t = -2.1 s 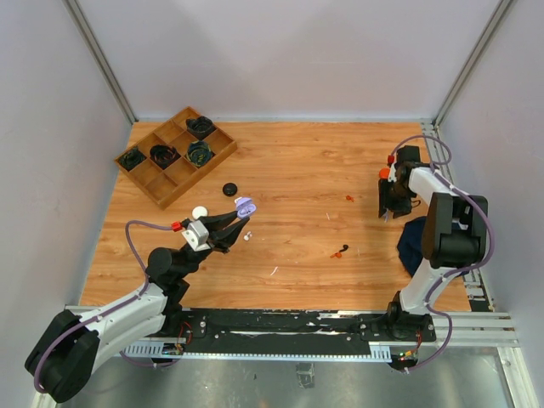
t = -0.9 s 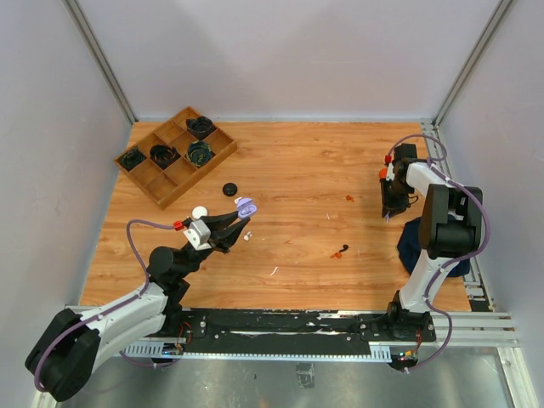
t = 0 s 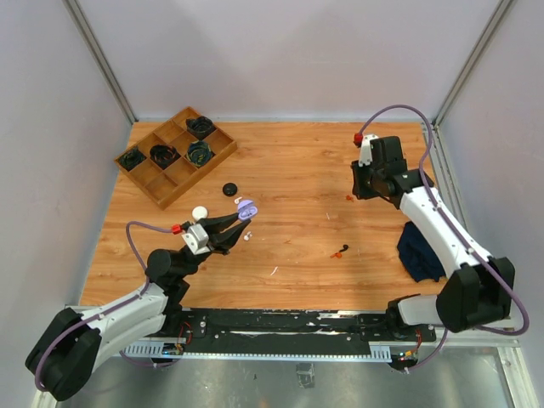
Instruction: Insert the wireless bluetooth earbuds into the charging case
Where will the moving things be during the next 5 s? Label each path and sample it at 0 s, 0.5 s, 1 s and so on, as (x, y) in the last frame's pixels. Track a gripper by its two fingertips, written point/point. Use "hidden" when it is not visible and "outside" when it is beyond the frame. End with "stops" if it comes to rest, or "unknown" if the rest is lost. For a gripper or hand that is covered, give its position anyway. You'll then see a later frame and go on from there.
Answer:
purple charging case: (247, 209) (251, 212) (257, 211) (259, 213) (260, 213) (260, 212) (261, 209) stops
purple earbud: hidden hidden (303, 196) (279, 207) (268, 211) stops
robot's left gripper: (245, 213)/(250, 219) (248, 215)/(253, 222) (255, 214)/(259, 221) (260, 216)/(263, 223) (260, 216)/(263, 223) (261, 215)/(263, 222) (261, 213)/(264, 220) (261, 212)/(263, 219) (260, 207)/(263, 214) (259, 206)/(263, 213) (262, 210)/(265, 217)
robot's right gripper: (354, 191)/(359, 190) (324, 193)/(328, 190) (300, 199)/(303, 195) (275, 211)/(278, 205) (267, 214)/(269, 208) (263, 213)/(265, 207) (262, 214)/(264, 208) (262, 217)/(266, 205) (265, 215)/(275, 192) (265, 209)/(280, 185) (277, 207)/(294, 184)

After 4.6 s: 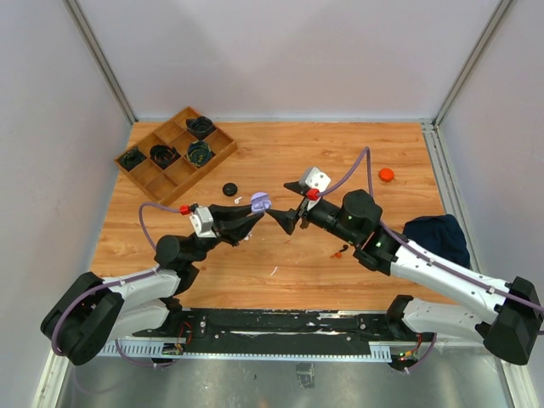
purple charging case: (261, 202) (263, 207) (271, 214) (277, 225) (276, 223) (277, 215) (283, 218) (288, 224) stops
purple earbud: (264, 205) (267, 210) (274, 217) (280, 228) hidden hidden hidden hidden hidden hidden hidden
robot's left gripper: (260, 206)/(263, 213) (262, 211)/(265, 218) (269, 217)/(271, 224) (274, 227)/(275, 235) (274, 224)/(275, 231) (273, 217)/(276, 223) (282, 217)/(286, 218) (286, 228)/(290, 227) (282, 231)/(289, 227) (264, 226)/(278, 221) (225, 214)/(248, 208)
robot's right gripper: (267, 208)/(284, 184) (278, 209)/(295, 186) (275, 236)/(286, 203) (272, 243)/(280, 208) (273, 251)/(277, 216) (279, 239)/(290, 204) (294, 230)/(315, 204) (299, 230)/(321, 205) stops

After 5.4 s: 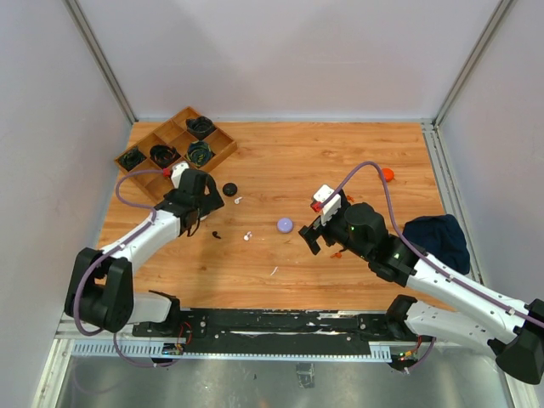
white charging case: (200, 213) (200, 213) (200, 213) (209, 214) (224, 214) hidden hidden hidden hidden hidden hidden
robot's left gripper: (191, 213)/(216, 200) (184, 216)/(208, 202) (189, 214)/(207, 204) (195, 215)/(208, 208) (215, 211)/(230, 209) (248, 200)/(263, 206) (271, 200)/(281, 213) (286, 207)/(292, 223) (292, 210)/(297, 227) stops
robot's right gripper: (300, 230)/(323, 205) (299, 231)/(322, 206) (298, 232)/(321, 207) (298, 232)/(320, 207) (300, 231)/(322, 207) (314, 218)/(338, 206) (307, 219)/(325, 211) (300, 212)/(311, 206) (291, 217)/(299, 210) (288, 217)/(293, 213) (287, 220)/(290, 217)

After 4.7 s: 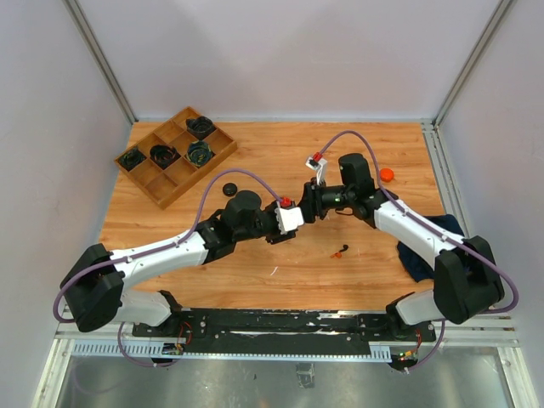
white charging case: hidden hidden (300, 212) (302, 205) (299, 196) (296, 194) (294, 196) (291, 198) (288, 201) (285, 205) (286, 214)
robot's left gripper: (294, 213)/(298, 230) (294, 213)/(299, 230) (286, 203)/(298, 228) (278, 196)/(295, 215) (286, 197)/(294, 208) (288, 197)/(292, 203) (287, 196)/(291, 200) (288, 197)/(290, 199) (283, 200)/(286, 204) (280, 200)/(283, 205) (282, 212)/(283, 219)
robot's right gripper: (287, 219)/(291, 215) (288, 219)/(291, 216) (294, 215)/(297, 212) (305, 202)/(307, 199) (304, 192)/(305, 190) (300, 191)/(301, 188) (298, 193)/(298, 190) (296, 196)/(296, 193) (295, 210)/(294, 198) (297, 216)/(299, 196) (294, 229)/(295, 204)

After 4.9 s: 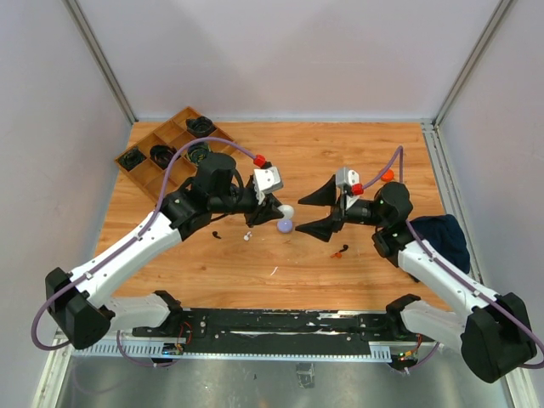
white charging case: (286, 212) (287, 221) (287, 224) (288, 224) (289, 225) (289, 224) (289, 222) (289, 219) (290, 218) (294, 216) (298, 215)
robot's left gripper: (282, 208)/(284, 215) (284, 217)/(284, 224) (285, 220)/(285, 227) (285, 221)/(286, 228) (282, 212)/(285, 234) (282, 204)/(288, 229) (281, 200)/(288, 224) (276, 191)/(285, 215) (272, 186)/(284, 210) (245, 196)/(269, 207) (239, 216)/(263, 219)
robot's right gripper: (296, 226)/(298, 202) (289, 231)/(289, 213) (286, 234)/(285, 222) (285, 233)/(285, 225) (286, 233)/(286, 226) (286, 231)/(287, 223) (286, 229)/(287, 222) (287, 229)/(287, 221) (287, 229)/(288, 221) (294, 224)/(296, 218) (296, 224)/(299, 218)

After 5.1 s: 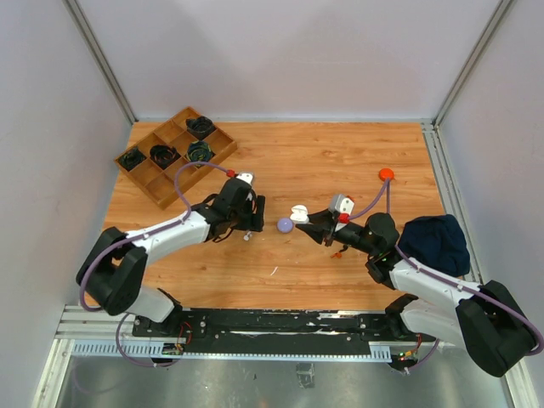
robot's left gripper: (239, 219)/(262, 222) (246, 227)/(268, 230) (252, 232)/(270, 236) (250, 237)/(268, 241) (240, 233)/(259, 236) (241, 230)/(253, 236) (241, 235)/(249, 240) (243, 236)/(248, 239) (249, 226)/(253, 228) (258, 203)/(262, 203) (274, 195)/(278, 195)
robot's right gripper: (296, 223)/(299, 217) (297, 223)/(300, 217) (297, 222)/(300, 216) (297, 222)/(300, 216) (297, 222)/(300, 216) (298, 222)/(301, 216) (298, 222)/(301, 216) (298, 222)/(301, 216) (298, 222)/(301, 216) (300, 219)/(303, 212) (302, 214)/(305, 207)

